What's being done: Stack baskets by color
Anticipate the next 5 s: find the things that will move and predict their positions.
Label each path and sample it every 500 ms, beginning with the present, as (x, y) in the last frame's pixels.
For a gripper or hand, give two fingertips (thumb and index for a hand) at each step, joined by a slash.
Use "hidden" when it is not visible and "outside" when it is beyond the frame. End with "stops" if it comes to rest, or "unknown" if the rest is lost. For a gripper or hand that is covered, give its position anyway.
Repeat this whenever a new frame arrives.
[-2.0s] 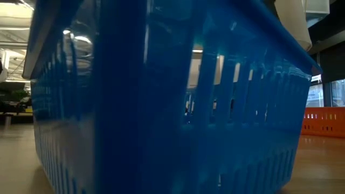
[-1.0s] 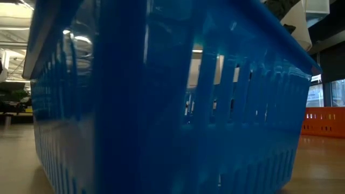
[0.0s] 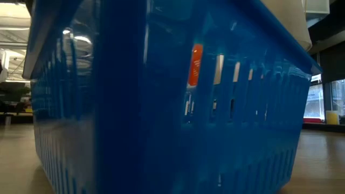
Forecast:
orange plastic basket: (184, 65) (180, 66) (178, 64) (179, 63) (182, 69) (187, 80) (189, 92) (189, 93) (190, 110) stops
black robot gripper: (164, 51)/(168, 51) (159, 53)/(162, 53) (155, 51)/(158, 51) (154, 51)/(157, 51) (154, 58)/(157, 58) (154, 73)/(157, 73) (154, 84)/(157, 84) (154, 85)/(157, 85) (151, 85)/(162, 85) outside outside

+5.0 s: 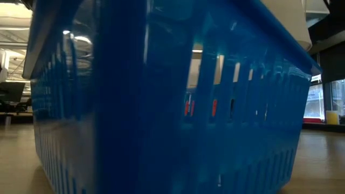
blue plastic basket: hidden hidden hidden hidden hidden hidden hidden (344, 110) (319, 40) (223, 69) (217, 94)
black robot gripper: outside outside outside outside outside outside outside outside outside (249, 66)/(252, 66) (237, 89)/(240, 89)

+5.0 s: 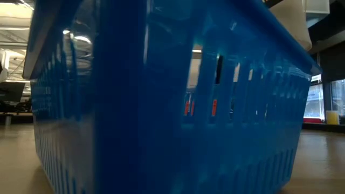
blue plastic basket: (217, 94) (213, 87) (209, 85) (208, 92) (209, 93) (205, 72) (202, 67) (203, 74) (207, 81) (210, 89) (211, 97)
black robot gripper: (237, 89)/(240, 89) (232, 82)/(235, 82) (227, 81)/(230, 81) (223, 88)/(226, 88) (224, 88)/(227, 88) (225, 67)/(228, 67) (224, 61)/(227, 61) (226, 69)/(229, 69) (229, 77)/(232, 77) (232, 85)/(236, 85) (233, 91)/(237, 91)

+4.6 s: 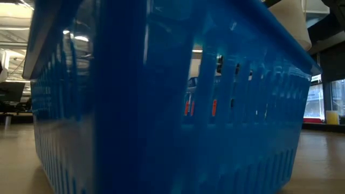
blue plastic basket: (210, 90) (211, 99) (213, 108) (214, 116) stops
black robot gripper: (233, 86)/(236, 86) (233, 92)/(238, 92) (233, 98)/(239, 98) (233, 103)/(240, 105) (232, 103)/(240, 104) (232, 102)/(240, 103) outside outside outside outside outside

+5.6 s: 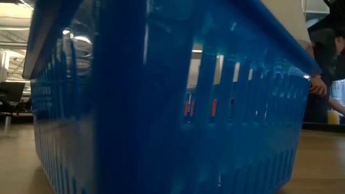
blue plastic basket: (167, 100) (167, 100) (167, 100) (167, 100) (164, 100) (114, 87) (114, 17) (147, 34) (179, 51) (207, 65) (204, 81)
black robot gripper: outside outside outside outside (146, 81)/(162, 81) (158, 76)/(163, 76) (180, 26)/(184, 28) (196, 36)/(199, 37) (212, 46)/(215, 46) (234, 58)/(236, 58) (229, 80)/(231, 81)
human hand: (325, 94)/(320, 95) (340, 95)/(334, 96) outside outside outside outside outside outside outside outside outside

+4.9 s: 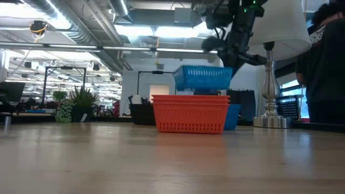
blue plastic basket: (203, 78) (207, 95) (205, 93) (202, 91) (201, 92) (201, 101) (199, 105) hidden hidden hidden hidden
blue plastic basket: (214, 116) (214, 116) (211, 115) (208, 114) (206, 114) hidden hidden hidden hidden hidden hidden
black robot gripper: (228, 77)/(231, 78) (231, 93)/(234, 94) (229, 92)/(232, 93) (227, 92)/(229, 92) (224, 91)/(227, 92) (221, 91)/(226, 93) (218, 91)/(224, 93) (219, 84)/(224, 87) outside outside outside

